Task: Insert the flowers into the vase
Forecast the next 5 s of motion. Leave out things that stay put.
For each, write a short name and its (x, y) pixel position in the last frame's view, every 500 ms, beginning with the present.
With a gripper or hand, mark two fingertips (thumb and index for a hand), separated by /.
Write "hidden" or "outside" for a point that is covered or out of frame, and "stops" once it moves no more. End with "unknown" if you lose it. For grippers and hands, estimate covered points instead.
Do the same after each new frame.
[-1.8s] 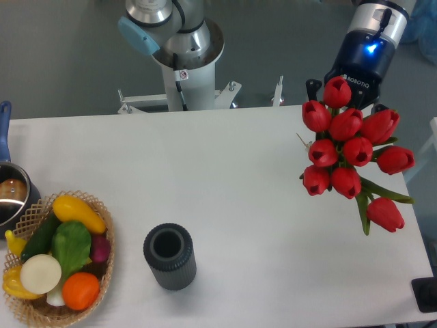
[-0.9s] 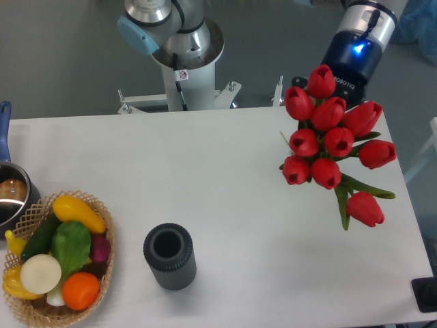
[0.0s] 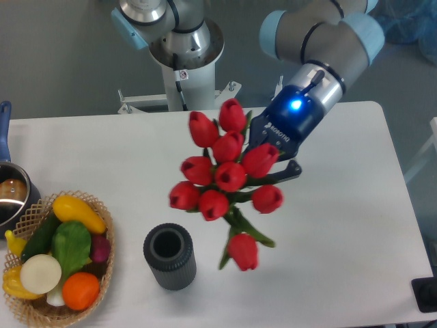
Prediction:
red tulip bouquet: (225, 179) (188, 180) (188, 160) (177, 169) (171, 177) (173, 184) (174, 195) (177, 207) (177, 214) (176, 219) (176, 222)
gripper: (231, 194)/(226, 190) (194, 207)/(191, 203) (188, 195)/(186, 192) (173, 205)/(170, 201) (168, 212)/(164, 207) (166, 217)/(162, 212) (167, 224)/(164, 219) (169, 231)/(165, 225) (170, 237)/(167, 232) (171, 242)/(168, 237) (173, 245)/(169, 239)

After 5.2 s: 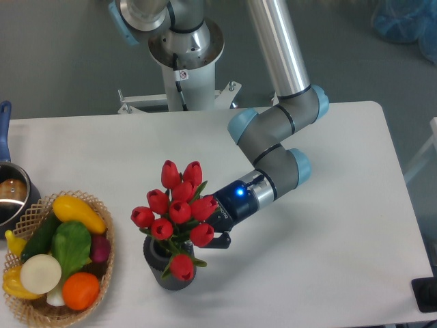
red tulip bouquet: (176, 223) (176, 223) (183, 215) (186, 214) (188, 214) (186, 213) (179, 215) (165, 221) (158, 223) stops
gripper: (173, 245)/(169, 240) (173, 246)/(168, 238) (174, 247)/(167, 237) (175, 248)/(168, 237) (174, 249)/(167, 239) (176, 250)/(166, 234) (175, 249)/(162, 229) (182, 253)/(161, 220) (184, 253)/(161, 218) (198, 242)/(172, 207) (237, 231)/(205, 200)

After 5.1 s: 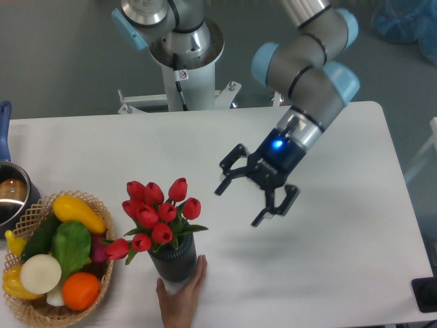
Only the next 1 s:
red tulip bouquet: (158, 221) (151, 212) (150, 211)
dark ribbed vase: (172, 249) (167, 243) (167, 242)
human hand: (160, 280)/(201, 257) (154, 267)/(193, 247) outside
gripper: (254, 225)/(221, 196) (319, 168)/(274, 151) (349, 117)/(303, 111)

